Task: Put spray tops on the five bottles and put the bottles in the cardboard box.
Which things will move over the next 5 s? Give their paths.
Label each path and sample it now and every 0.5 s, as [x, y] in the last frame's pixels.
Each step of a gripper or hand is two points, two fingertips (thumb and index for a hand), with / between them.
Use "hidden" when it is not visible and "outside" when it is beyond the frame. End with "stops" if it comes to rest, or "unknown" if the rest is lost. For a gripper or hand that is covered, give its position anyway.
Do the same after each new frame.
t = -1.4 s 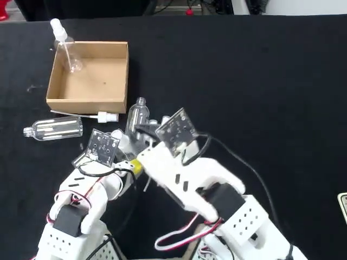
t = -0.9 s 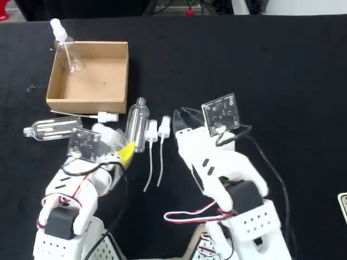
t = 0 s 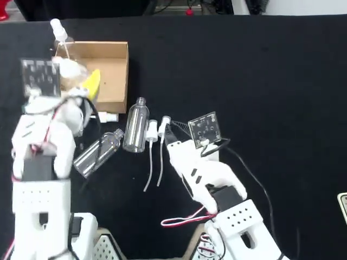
clear bottle with white spray top: [76, 76] [81, 65] [87, 54] [90, 48] stops
left gripper: [99, 69]/[74, 68] [101, 59]/[78, 57] [104, 49]/[82, 47] [106, 43]/[84, 41] [105, 41]/[84, 39] [106, 45]/[85, 42] [105, 45]/[83, 42] [104, 41]/[83, 40] [105, 40]/[83, 39] [109, 43]/[83, 39] [110, 43]/[83, 39]
human hand: outside outside outside [49, 248]/[20, 247] [57, 235]/[26, 225] [61, 229]/[34, 217] [60, 230]/[26, 216] [61, 226]/[22, 209] [64, 220]/[25, 203] [63, 221]/[23, 201] [60, 222]/[16, 204]

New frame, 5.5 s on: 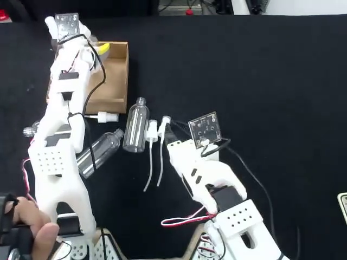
left gripper: [110, 44]/[82, 39] [107, 44]/[79, 40] [107, 48]/[79, 42] [104, 46]/[74, 42] [103, 46]/[72, 43] [102, 46]/[71, 43] [95, 54]/[63, 52] [78, 74]/[43, 72] [68, 110]/[34, 105] [82, 136]/[53, 120] [111, 153]/[88, 133]
human hand: [54, 225]/[10, 206] [47, 229]/[3, 208] [43, 231]/[2, 212] [39, 244]/[1, 224] [36, 251]/[1, 232] [32, 258]/[1, 240] outside outside outside outside outside

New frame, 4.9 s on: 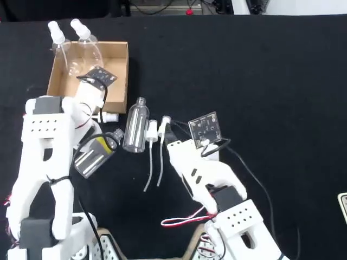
clear plastic bottle: [98, 154] [98, 154] [98, 154] [97, 153] [94, 161] [83, 172] [62, 176] [64, 176] [66, 175] [68, 175] [69, 174]
left gripper: [111, 153]/[87, 132] [113, 154]/[91, 135] [118, 156]/[94, 139] [115, 154]/[96, 140] [112, 162]/[94, 149] [102, 165]/[80, 155] [77, 158]/[55, 158] [80, 157]/[57, 159] [83, 156]/[60, 158] [85, 155]/[62, 157] [86, 155]/[62, 157]
right gripper: [167, 123]/[171, 121] [167, 123]/[171, 121] [167, 123]/[171, 121] [167, 123]/[171, 121] [167, 123]/[171, 121] [167, 123]/[171, 120] [166, 120]/[171, 117] [162, 114]/[168, 112] [161, 122]/[171, 121] [160, 130]/[173, 129] [161, 135]/[173, 134]

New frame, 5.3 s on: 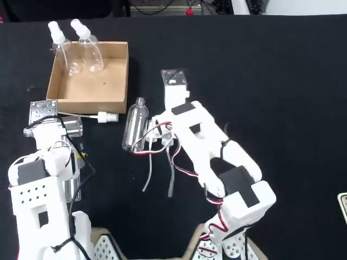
clear plastic bottle: [69, 174] [76, 174] [83, 176] [83, 176] [83, 176] [85, 173] [104, 161] [127, 151] [132, 143] stops
white spray top with tube: [169, 150] [192, 138] [197, 143] [198, 143] [199, 142] [208, 136] [224, 113] [223, 90] [194, 75] [160, 67] [146, 70]
left gripper: [86, 155]/[62, 157] [93, 156]/[70, 156] [102, 159]/[78, 158] [102, 160]/[78, 158] [102, 160]/[79, 158] [105, 158]/[81, 156] [126, 148]/[103, 142] [150, 142]/[127, 132] [153, 142]/[129, 131] stops
right gripper: [162, 138]/[173, 137] [183, 129]/[194, 126] [189, 136]/[201, 132] [189, 136]/[201, 132] [190, 134]/[202, 131] [199, 125]/[210, 122] [215, 94]/[229, 93] [214, 70]/[232, 72] [183, 54]/[204, 56] [148, 47]/[170, 46] [134, 51]/[156, 49]

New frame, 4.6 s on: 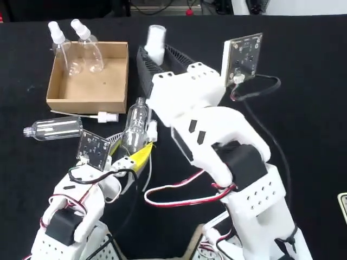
white spray top with tube: [153, 66] [144, 71] [140, 88] [140, 107] [139, 118] [138, 125] [137, 126] [136, 125] stops
right gripper: [142, 46]/[164, 45] [133, 52]/[154, 50] [129, 74]/[150, 69] [129, 97]/[149, 92] [130, 108]/[149, 103] [130, 116]/[149, 110] [130, 121]/[150, 110] [130, 126]/[151, 109] [149, 109]/[164, 97] [146, 90]/[158, 84] [135, 92]/[147, 85]

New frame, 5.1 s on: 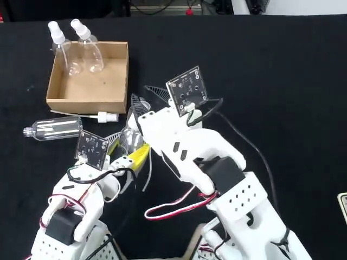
clear plastic bottle: [130, 142] [130, 142] [130, 143] [130, 143] [129, 141] [107, 125] [75, 90] [63, 70] [61, 68] stops
white spray top with tube: [134, 125] [135, 125] [134, 125] [134, 125] [133, 123] [107, 105] [71, 67] [58, 49] [57, 48] stops
left gripper: [150, 142]/[126, 131] [150, 142]/[126, 130] [150, 143]/[127, 131] [150, 143]/[127, 131] [149, 141]/[125, 129] [126, 117]/[96, 113] [94, 77]/[60, 80] [79, 57]/[49, 62] [76, 54]/[48, 60] [75, 55]/[47, 61] [73, 51]/[46, 58]
right gripper: [133, 94]/[145, 86] [147, 83]/[159, 77] [140, 88]/[152, 82] [133, 92]/[145, 86] [154, 80]/[166, 75] [173, 100]/[184, 97] [175, 116]/[186, 113] stops

